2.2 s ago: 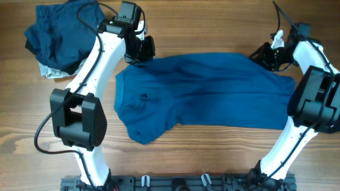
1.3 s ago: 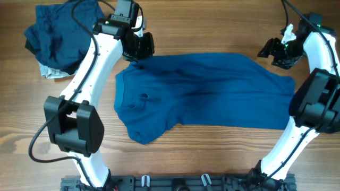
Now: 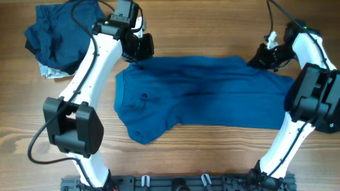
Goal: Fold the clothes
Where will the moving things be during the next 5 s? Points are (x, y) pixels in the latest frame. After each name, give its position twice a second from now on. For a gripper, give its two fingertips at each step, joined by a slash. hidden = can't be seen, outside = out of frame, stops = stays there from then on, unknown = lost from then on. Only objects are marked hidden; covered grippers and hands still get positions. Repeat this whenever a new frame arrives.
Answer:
blue T-shirt: (196, 94) (199, 97) (202, 100) stops
robot's left gripper: (150, 54)/(150, 54) (141, 69)/(141, 69) (130, 86)/(156, 81) (133, 88)/(159, 84) stops
robot's right gripper: (249, 65)/(249, 65) (270, 66)/(271, 66) (263, 55)/(278, 66) (249, 65)/(265, 75) (243, 68)/(249, 72) (249, 69)/(249, 70) (269, 79)/(273, 81) (267, 59)/(290, 70) (252, 60)/(267, 69) (249, 67)/(249, 67) (274, 79)/(274, 79)

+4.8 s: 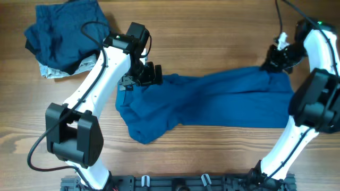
blue T-shirt: (203, 101) (200, 102) (200, 103) (200, 103) (200, 103) (201, 103) (189, 103) (174, 103) (164, 103) stops
robot's left gripper: (134, 88)/(159, 84) (134, 86)/(160, 82) (134, 86)/(160, 82) (139, 92)/(164, 88) (140, 95)/(163, 94) (158, 100)/(159, 101) (125, 98)/(125, 98) (107, 97)/(107, 97) (96, 98)/(96, 98) stops
robot's right gripper: (262, 71)/(262, 71) (277, 87)/(277, 87) (269, 91)/(286, 100) (264, 79)/(284, 91) (264, 79)/(284, 90) (264, 78)/(284, 89) (283, 75)/(301, 91) (255, 68)/(273, 80) (245, 63)/(266, 70) (236, 67)/(254, 74) (233, 73)/(249, 80)

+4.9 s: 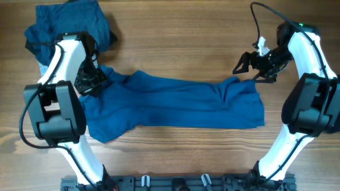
robot's left gripper: (96, 97)/(96, 97) (96, 97)/(96, 97) (96, 97)/(96, 97) (95, 98)/(96, 97) (95, 97)/(96, 97) (95, 97)/(96, 97) (95, 97)/(96, 97) (96, 97)/(96, 97) (96, 97)/(96, 97) (95, 100)/(95, 99) (94, 107)/(94, 107)
robot's right gripper: (234, 73)/(251, 81) (228, 85)/(232, 87) (256, 80)/(256, 80) (271, 87)/(271, 87) (261, 77)/(275, 85) (241, 72)/(251, 81) (243, 82)/(246, 85) (246, 81)/(246, 81) (252, 90)/(253, 90) (265, 94)/(265, 94) (253, 89)/(267, 98)

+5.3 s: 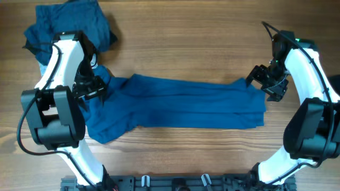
blue T-shirt: (162, 104) (162, 104) (163, 105) (164, 106) (165, 106) (166, 105) (166, 105) (166, 105) (167, 104) (170, 102) (176, 99)
robot's left gripper: (87, 110)/(101, 105) (91, 106)/(105, 100) (100, 101)/(112, 96) (100, 101)/(112, 96) (100, 100)/(112, 96) (125, 86)/(125, 86) (162, 92)/(162, 92) (165, 101)/(165, 101) (148, 104)/(148, 104) (147, 98)/(149, 98) (148, 94)/(150, 93)
robot's right gripper: (248, 87)/(267, 99) (242, 95)/(255, 106) (247, 99)/(250, 101) (256, 107)/(256, 107) (265, 105)/(276, 115) (243, 94)/(243, 94) (216, 97)/(216, 97) (217, 103)/(219, 104) (221, 104)/(223, 106) (235, 98)/(237, 100) (257, 95)/(260, 98)

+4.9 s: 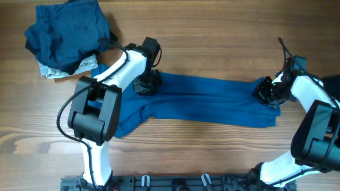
blue T-shirt: (172, 99) (190, 100) (188, 99) (188, 99) (190, 100) stops
robot's left gripper: (150, 93)/(152, 93) (132, 92)/(139, 90) (132, 97)/(138, 95) (117, 96)/(123, 94) (102, 82)/(109, 80) (132, 95)/(144, 90) (146, 110)/(161, 102) (148, 110)/(162, 101) (152, 105)/(156, 102) (154, 89)/(154, 89) (134, 72)/(136, 70)
robot's right gripper: (254, 95)/(256, 98) (264, 95)/(267, 98) (265, 95)/(267, 98) (265, 95)/(267, 98) (264, 95)/(268, 99) (265, 81)/(283, 99) (261, 78)/(278, 96) stops

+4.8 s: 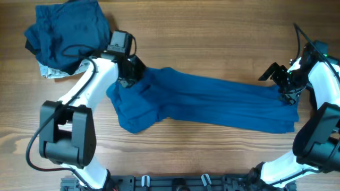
blue T-shirt: (192, 100) (193, 100) (193, 100) (193, 100) (193, 100) (193, 100) (193, 101) (192, 102) (190, 102) (183, 101) (178, 100)
robot's left gripper: (140, 75)/(140, 75) (124, 70)/(144, 58) (123, 69)/(146, 58) (123, 72)/(146, 61) (123, 73)/(146, 62) (123, 73)/(146, 62) (123, 73)/(146, 62) (122, 75)/(145, 64) stops
robot's right gripper: (260, 80)/(278, 98) (271, 81)/(291, 100) (292, 98)/(306, 122) (294, 90)/(309, 109) (284, 108)/(301, 125) (280, 105)/(296, 118) (283, 112)/(283, 113) (286, 115)/(287, 116) (276, 110)/(277, 111) (249, 105)/(250, 105) (226, 99)/(226, 100)

